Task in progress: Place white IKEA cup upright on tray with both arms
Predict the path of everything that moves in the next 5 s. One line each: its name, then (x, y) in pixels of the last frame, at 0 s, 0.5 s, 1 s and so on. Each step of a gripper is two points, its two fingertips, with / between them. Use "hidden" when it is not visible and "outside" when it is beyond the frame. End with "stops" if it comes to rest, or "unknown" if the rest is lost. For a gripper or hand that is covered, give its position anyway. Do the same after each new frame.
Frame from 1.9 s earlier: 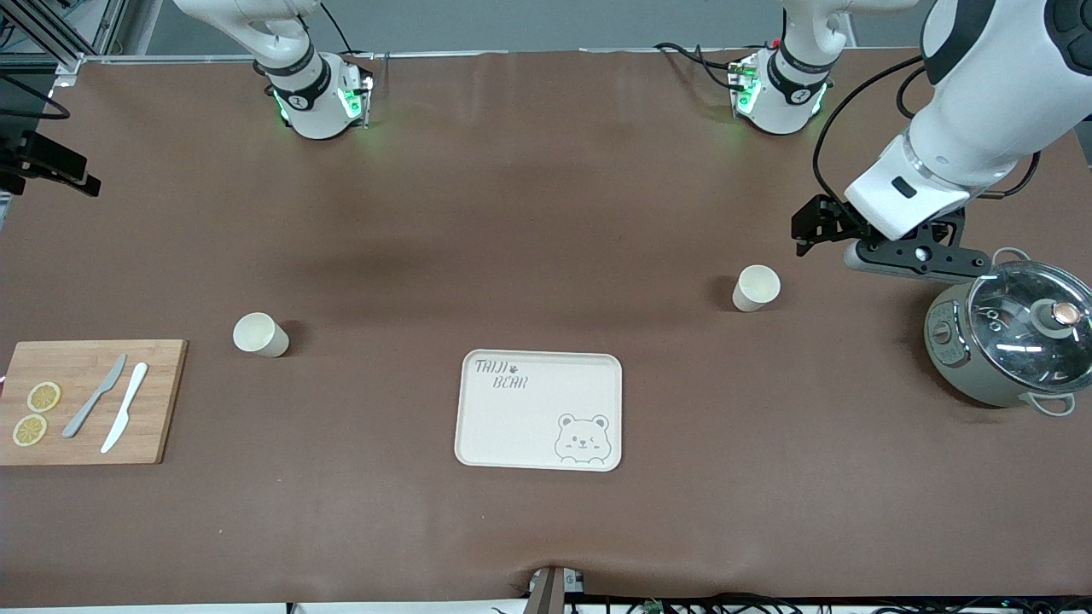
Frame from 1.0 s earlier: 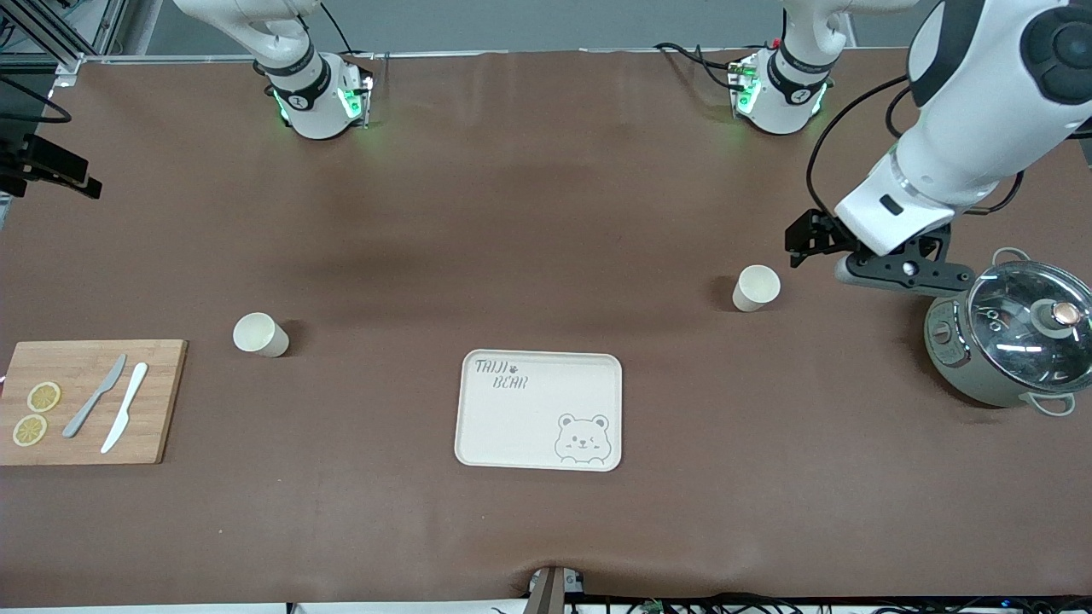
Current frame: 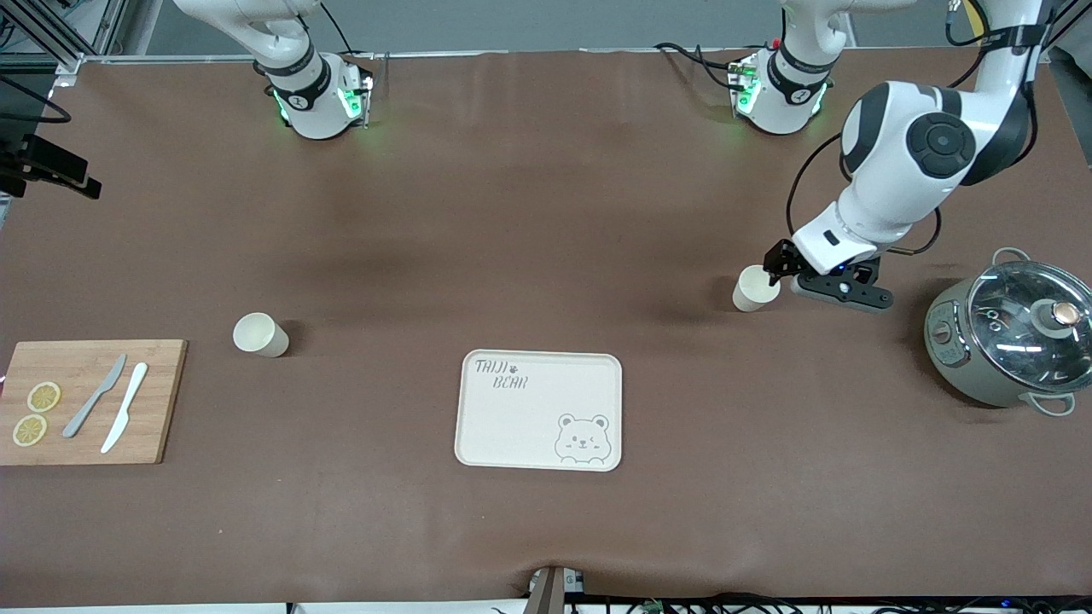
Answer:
white cup: (756, 288) (756, 288) (756, 288) (756, 288) (756, 288) (756, 288) (756, 291) (757, 297) (747, 306) (726, 319) (687, 340)
robot's left gripper: (777, 277)/(831, 289) (769, 274)/(819, 288) (775, 273)/(823, 286) (766, 281)/(811, 294) (763, 284)/(807, 296) (761, 286)/(805, 297) (770, 290)/(789, 295) (779, 296)/(780, 296) (769, 306)/(771, 307) (747, 320)/(750, 321) (705, 343)/(707, 343)

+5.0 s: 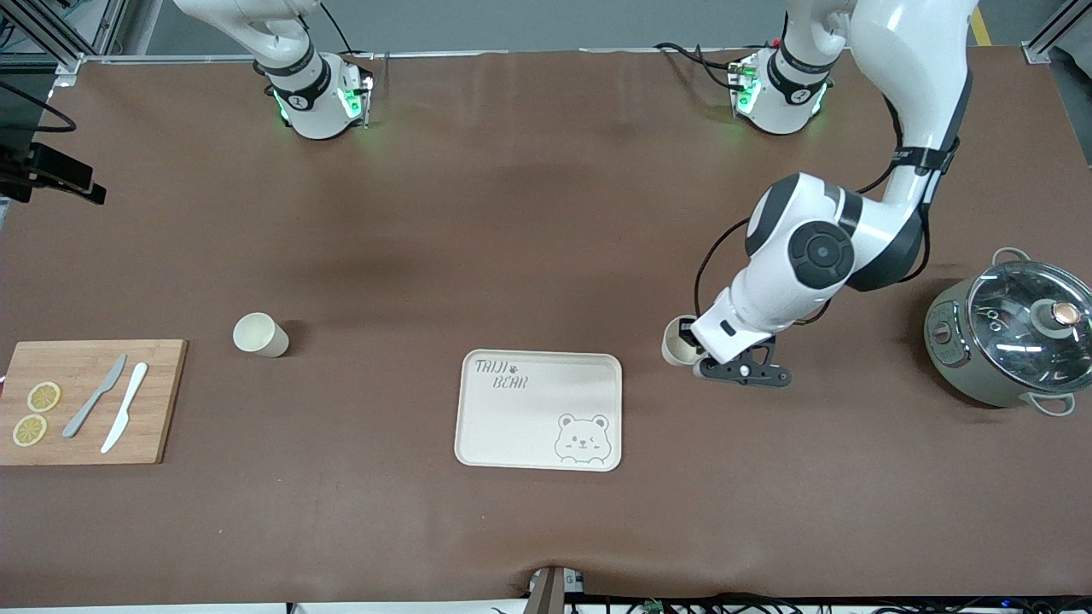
white cup: (684, 341) (642, 356) hidden hidden hidden (583, 392) (580, 394) stops
robot's left gripper: (703, 344)/(706, 344) (663, 357)/(665, 357) (627, 365)/(629, 365) (618, 384)/(619, 384) (611, 394)/(613, 394) (607, 393)/(609, 393) (604, 394)/(606, 394) (593, 393)/(599, 393) (582, 396)/(621, 394) (580, 395)/(626, 392) (595, 383)/(644, 380)
robot's right gripper: (32, 196)/(102, 197) (33, 196)/(102, 197) (33, 196)/(102, 198) (33, 196)/(102, 198) (34, 196)/(103, 198) (37, 199)/(105, 201) (43, 202)/(111, 203) (52, 209)/(119, 210) (71, 221)/(136, 222) (106, 246)/(165, 248) (112, 262)/(170, 265)

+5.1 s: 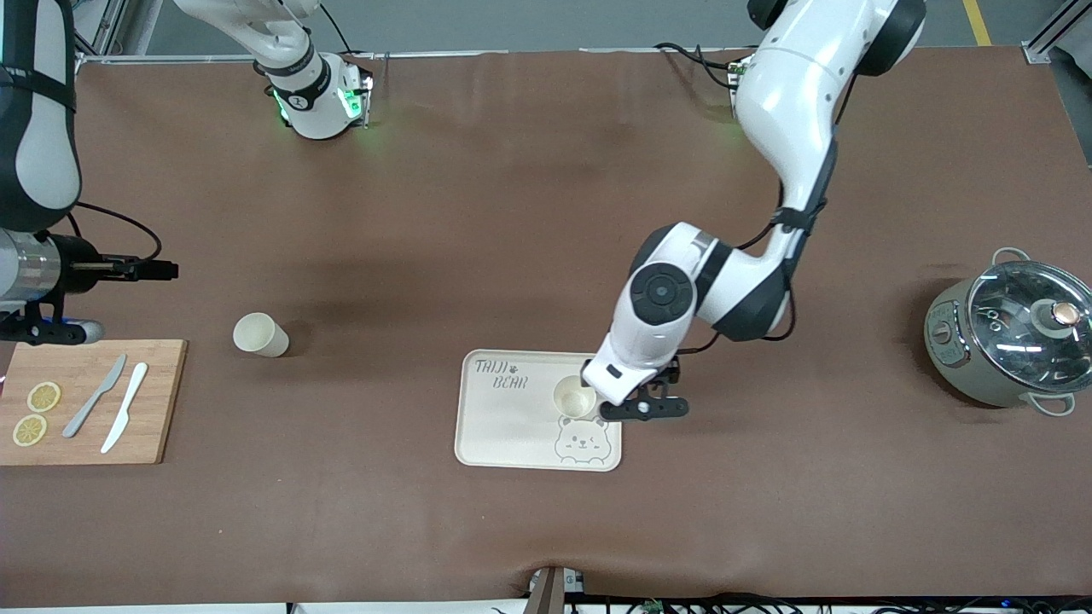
white cup: (261, 334) (261, 334) (261, 334) (261, 334) (261, 334) (261, 334) (262, 334) (263, 334) (267, 335) (314, 353) (375, 367)
robot's left gripper: (606, 382)/(656, 379) (690, 381)/(748, 384) (771, 373)/(832, 380) (808, 336)/(870, 344) (830, 278)/(893, 286) (850, 252)/(914, 260) (861, 238)/(925, 247) (866, 233)/(932, 242) (877, 236)/(945, 243) stops
robot's right gripper: (117, 267)/(174, 270) (140, 285)/(193, 289) (161, 305)/(210, 309) (172, 320)/(219, 325) (191, 324)/(236, 329) (212, 326)/(254, 332) (238, 329)/(253, 331) (244, 331)/(246, 331) (247, 330)/(248, 330) (302, 344)/(303, 345) (363, 356)/(364, 357)

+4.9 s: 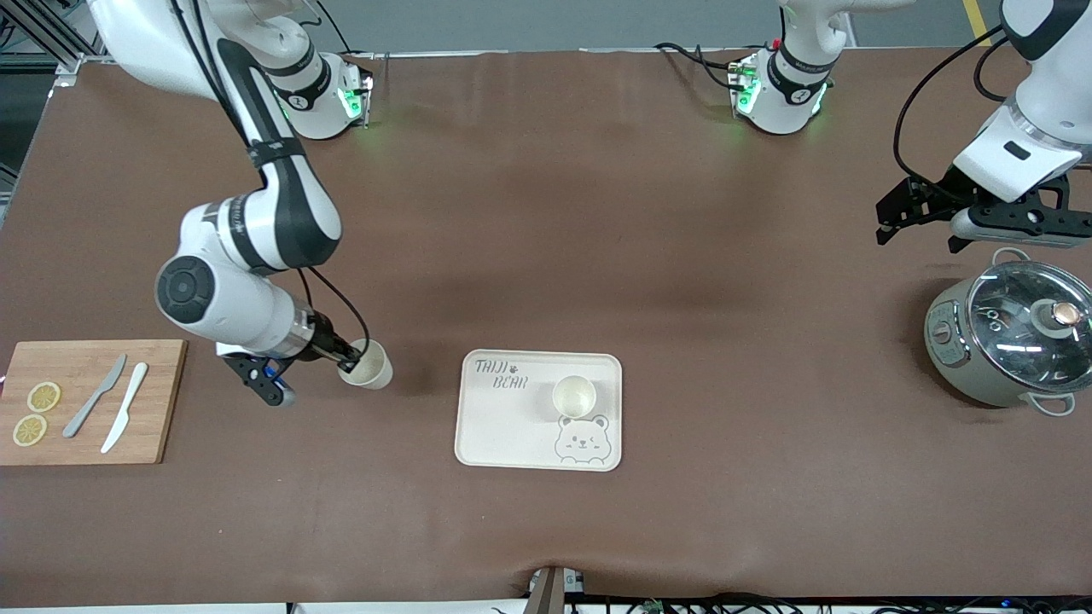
white cup: (365, 365) (411, 374) (453, 375) (478, 374) stops
robot's right gripper: (353, 353)/(354, 354) (402, 360)/(403, 361) (463, 367)/(464, 368) (477, 359)/(477, 360) (478, 358)/(481, 363) (471, 347)/(492, 381) (428, 337)/(454, 381) (317, 296)/(353, 340) (216, 273)/(266, 303) (133, 244)/(195, 252) (94, 223)/(160, 219)

